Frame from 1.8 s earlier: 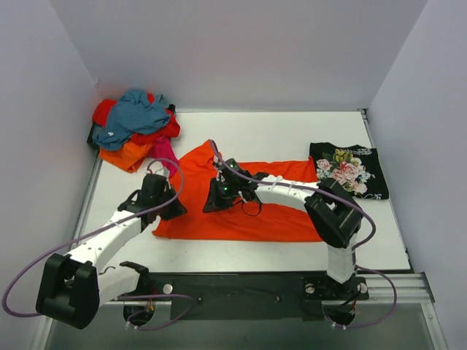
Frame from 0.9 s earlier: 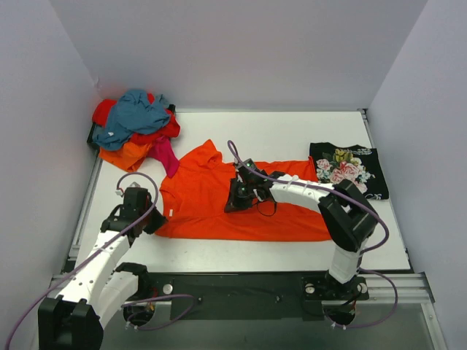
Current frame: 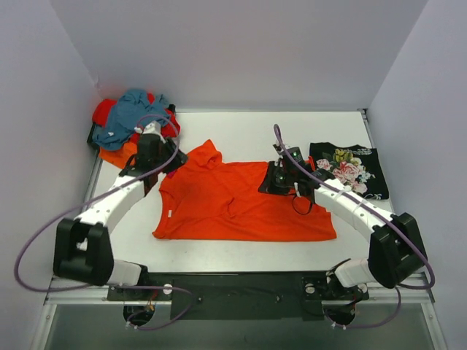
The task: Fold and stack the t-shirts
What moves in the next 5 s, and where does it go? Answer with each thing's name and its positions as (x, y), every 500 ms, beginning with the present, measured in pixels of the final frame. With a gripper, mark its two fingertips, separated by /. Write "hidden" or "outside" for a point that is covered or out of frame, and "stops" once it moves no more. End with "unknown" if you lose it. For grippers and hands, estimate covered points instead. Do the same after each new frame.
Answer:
robot's left gripper: (180, 161)/(188, 157) (203, 125)/(212, 124) (207, 142)/(215, 141) (209, 141)/(209, 141) (206, 138)/(206, 138) (197, 121)/(197, 121) (197, 122)/(197, 122) (198, 122)/(198, 122) (198, 123)/(198, 123) (198, 129)/(198, 129) (198, 129)/(198, 129)
robot's right gripper: (259, 189)/(261, 190) (262, 188)/(264, 188) (272, 182)/(273, 182) (274, 182)/(276, 183) (295, 165)/(300, 167) (308, 158)/(314, 161) stops

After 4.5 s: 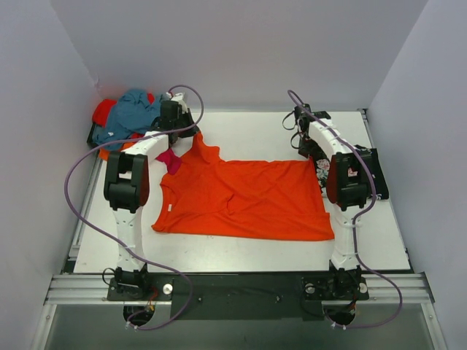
orange t-shirt: (239, 196) (239, 196) (239, 196) (239, 196) (239, 196) (239, 196) (239, 196) (239, 197) (240, 198) (240, 200) (242, 208)
robot's left gripper: (198, 129)/(198, 129) (198, 129)/(198, 129) (198, 129)/(198, 129) (199, 129)/(199, 129) (199, 130)/(199, 130) (201, 132)/(201, 132) (198, 131)/(198, 131) (196, 137)/(196, 137) (189, 136)/(189, 136) (184, 150)/(184, 150) (177, 177)/(177, 177)
robot's right gripper: (308, 157)/(315, 158) (309, 158)/(314, 159) (310, 162)/(312, 162) (309, 162)/(311, 162) (308, 162)/(310, 162) (309, 159)/(311, 159) (316, 161)/(318, 161) (316, 164)/(318, 164) (323, 163)/(324, 164) (324, 171)/(326, 172) (328, 187)/(329, 188)

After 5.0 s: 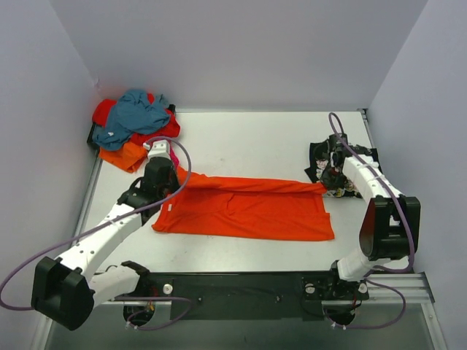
robot's left gripper: (177, 178)/(177, 178) (172, 211)/(172, 211) (170, 211)/(170, 211) (162, 211)/(162, 211) (164, 212)/(164, 212) (164, 212)/(164, 212) (164, 212)/(164, 212) (164, 211)/(164, 211) (164, 211)/(164, 211) (167, 196)/(167, 196) (167, 144)/(167, 144)
robot's right gripper: (328, 188)/(329, 189) (324, 193)/(338, 200) (313, 190)/(324, 198) (318, 201)/(323, 205) (314, 200)/(322, 206) (319, 204)/(326, 211) (318, 198)/(324, 205) (321, 200)/(324, 205) (323, 202)/(324, 204) (324, 184)/(325, 186) (318, 157)/(319, 158)

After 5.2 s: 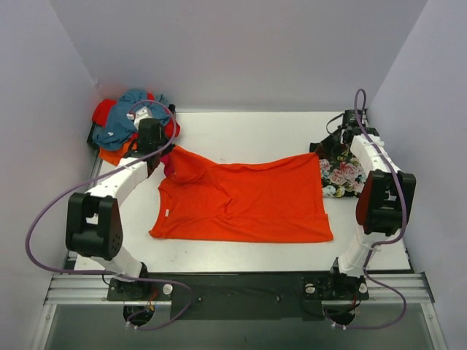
orange t-shirt: (242, 199) (241, 198) (240, 198) (240, 200) (242, 206) (242, 209) stops
robot's left gripper: (170, 143)/(170, 143) (176, 131)/(176, 131) (189, 129)/(189, 129) (190, 140)/(190, 140) (173, 163)/(173, 163) (167, 182)/(167, 182) (169, 199)/(169, 199) (166, 208)/(175, 205) (160, 193)/(168, 187) (164, 179)/(173, 173) (167, 178)/(170, 176)
robot's right gripper: (317, 152)/(318, 153) (318, 152)/(319, 153) (320, 156)/(321, 157) (320, 168)/(321, 170) (323, 181)/(324, 183) (324, 198)/(325, 199) (326, 201)/(327, 203) (305, 186)/(317, 194) (228, 176)/(238, 178) (200, 185)/(209, 186) (198, 193)/(207, 192)

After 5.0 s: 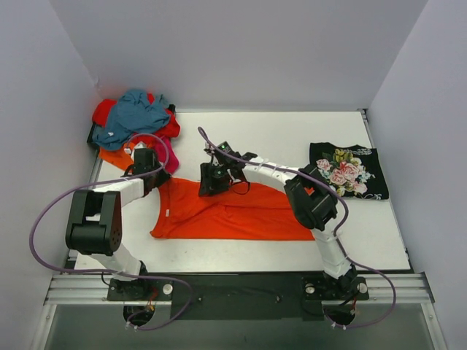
robot's left gripper: (167, 177)/(170, 175) (166, 177)/(166, 177) (164, 177)/(164, 177) (165, 177)/(166, 176) (169, 177)/(172, 175) (170, 179)/(173, 177) (165, 170)/(169, 167) (176, 178)/(179, 176) (177, 187)/(180, 185) stops
robot's right gripper: (200, 194)/(209, 194) (202, 192)/(211, 192) (192, 193)/(200, 191) (197, 199)/(201, 197) (199, 201)/(203, 200) (212, 217)/(220, 214) (228, 198)/(239, 197) (194, 196)/(205, 195) (189, 205)/(198, 204) (207, 222)/(215, 219) (243, 208)/(245, 208)

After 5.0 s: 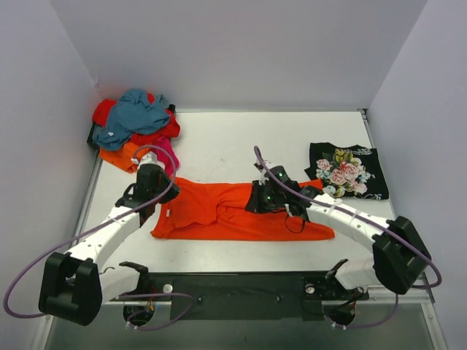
orange t-shirt: (242, 211) (242, 212) (242, 212) (242, 212) (238, 211) (229, 207) (240, 199) (241, 198) (242, 198) (242, 197) (249, 191)
robot's left gripper: (179, 189)/(179, 189) (195, 218)/(195, 218) (181, 207)/(181, 207) (176, 208)/(176, 208) (180, 200)/(180, 200) (202, 176)/(202, 176) (240, 149)/(240, 149) (240, 151)/(242, 150) (206, 159)/(215, 156) (197, 177)/(205, 173) (209, 156)/(213, 153)
robot's right gripper: (246, 208)/(247, 208) (271, 217)/(272, 217) (282, 217)/(284, 217) (290, 219)/(292, 220) (293, 226)/(295, 227) (255, 228)/(257, 228) (260, 204)/(262, 204) (269, 187)/(277, 190) (256, 165)/(264, 169) (255, 166)/(258, 167) (265, 156)/(266, 157)

